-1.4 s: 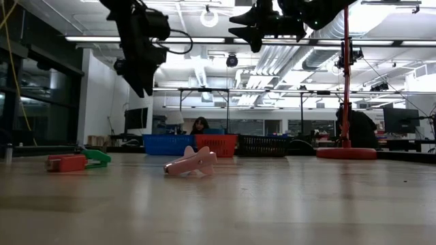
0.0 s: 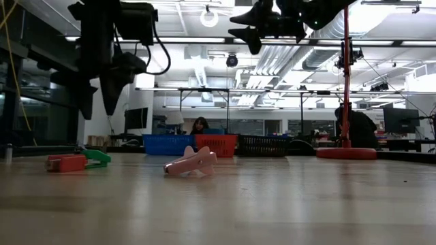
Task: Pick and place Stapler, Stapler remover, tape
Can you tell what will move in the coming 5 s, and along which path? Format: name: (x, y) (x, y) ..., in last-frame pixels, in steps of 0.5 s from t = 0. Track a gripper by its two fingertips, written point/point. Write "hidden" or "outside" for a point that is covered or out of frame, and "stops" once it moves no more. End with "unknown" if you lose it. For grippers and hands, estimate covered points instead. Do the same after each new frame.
black staple remover: (84, 148) (84, 148) (84, 148) (84, 148) (84, 148) (84, 148) (104, 147) (182, 148) (253, 151) stops
robot's left gripper: (88, 117)/(108, 114) (84, 137)/(110, 135) (85, 150)/(117, 145) (80, 149)/(110, 146) (80, 150)/(106, 147) (76, 150)/(102, 147) (79, 149)/(93, 148) (80, 149)/(81, 149) (87, 152)/(90, 151) (98, 154)/(102, 154) (100, 154)/(103, 154)
robot's right gripper: (230, 19)/(228, 30) (231, 18)/(228, 29) (231, 21)/(229, 32) (231, 22)/(229, 32) (231, 22)/(229, 33) (231, 22)/(229, 33) (231, 23)/(229, 33) (232, 24)/(229, 35) (234, 43)/(234, 53) (264, 98)/(260, 101) (272, 137)/(263, 137)

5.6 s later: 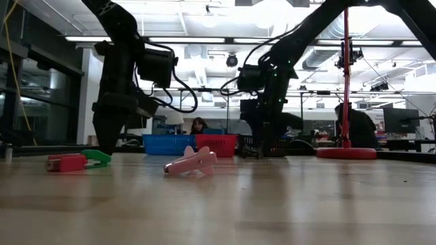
black staple remover: (253, 151) (253, 151) (253, 150) (253, 149) (246, 132) (232, 107) (218, 86) (216, 84) (215, 83) (206, 88) (182, 103)
robot's left gripper: (104, 154)/(106, 154) (104, 154)/(105, 154) (104, 154)/(104, 154) (104, 155)/(105, 154) (150, 140)/(148, 139) (198, 100)/(197, 100) (211, 83)/(211, 83) (214, 80)/(215, 80) (214, 81)/(214, 81) (208, 85)/(208, 85) (177, 100)/(179, 100)
robot's right gripper: (265, 153)/(256, 150) (263, 158)/(253, 155) (262, 158)/(254, 157) (258, 158)/(255, 157) (252, 137)/(249, 137) (232, 104)/(231, 104) (218, 89)/(218, 89) (215, 86)/(215, 86) (215, 86)/(215, 86) (218, 86)/(219, 85) (231, 84)/(234, 84)

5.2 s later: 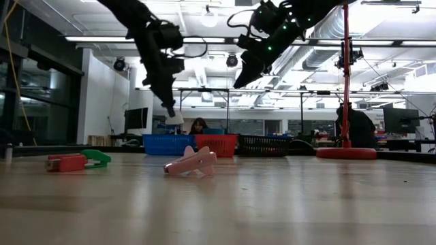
black staple remover: (170, 110) (162, 129) (163, 134) hidden hidden hidden hidden hidden hidden hidden hidden
robot's left gripper: (168, 106)/(170, 106) (162, 130)/(165, 129) (160, 135)/(167, 133) (160, 135)/(169, 132) (150, 113)/(157, 111) (129, 88)/(135, 88) (118, 79)/(126, 81) (99, 108)/(107, 108) (86, 133)/(94, 134) (77, 150)/(89, 147) (103, 148)/(122, 142)
robot's right gripper: (234, 87)/(238, 87) (235, 87)/(238, 87) (235, 87)/(238, 87) (237, 89)/(240, 89) (239, 90)/(242, 89) (243, 77)/(246, 78) (250, 80)/(252, 81) (262, 71)/(264, 73) (286, 70)/(286, 73) (290, 67)/(290, 72) (290, 67)/(290, 71)

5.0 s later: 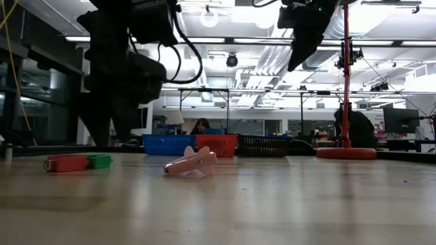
robot's left gripper: (103, 148)/(122, 142) (92, 158)/(113, 153) (79, 163)/(98, 162) (77, 168)/(95, 167) (79, 169)/(94, 169) (79, 169)/(89, 169) (80, 169)/(86, 169) (81, 168)/(85, 169) (79, 164)/(91, 164) (87, 165)/(103, 164) (76, 174)/(89, 176)

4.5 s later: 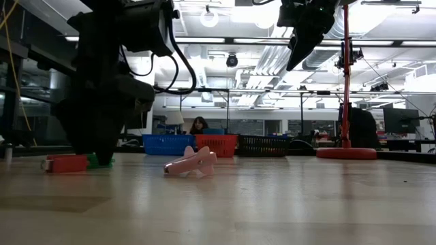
green stapler: (97, 161) (97, 161) (97, 161) (100, 159) (120, 149) (163, 122) (211, 80) (237, 55) (248, 44) (252, 41) (252, 40)
robot's left gripper: (87, 166)/(103, 166) (76, 174)/(89, 176) (75, 175)/(80, 176) (78, 174)/(82, 174) (108, 156)/(112, 157) (159, 130)/(163, 130) (209, 85)/(212, 85) (235, 61)/(237, 60) (248, 49)/(250, 48) (251, 46)/(254, 45) (251, 46)/(253, 46)
robot's right gripper: (291, 67)/(288, 71) (291, 67)/(289, 71) (291, 67)/(289, 71) (291, 67)/(288, 70) (292, 67)/(289, 71) (293, 60)/(286, 65) (286, 43)/(276, 51) (262, 26)/(253, 30) (259, 37)/(251, 40) (257, 40)/(250, 42) (256, 41)/(252, 42)

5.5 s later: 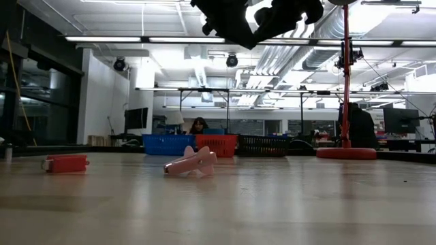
green stapler: (252, 40) (252, 41) (258, 51) (262, 69) (262, 109) (261, 132) hidden hidden hidden hidden hidden
robot's left gripper: (251, 46)/(253, 46) (251, 47)/(253, 46) (249, 49)/(253, 48) (229, 56)/(232, 56) (198, 63)/(201, 64) (176, 73)/(178, 75) (165, 88)/(168, 90) (136, 91)/(138, 92) (85, 111)/(93, 109) (68, 132)/(79, 128) (57, 153)/(67, 151)
robot's right gripper: (255, 41)/(253, 42) (256, 42)/(254, 42) (261, 51)/(259, 51) (264, 70)/(264, 70) (262, 108)/(263, 108) (260, 134)/(262, 135) (260, 135)/(263, 136) (264, 117)/(269, 119) (267, 93)/(272, 97) (276, 81)/(280, 86) (278, 80)/(280, 85)

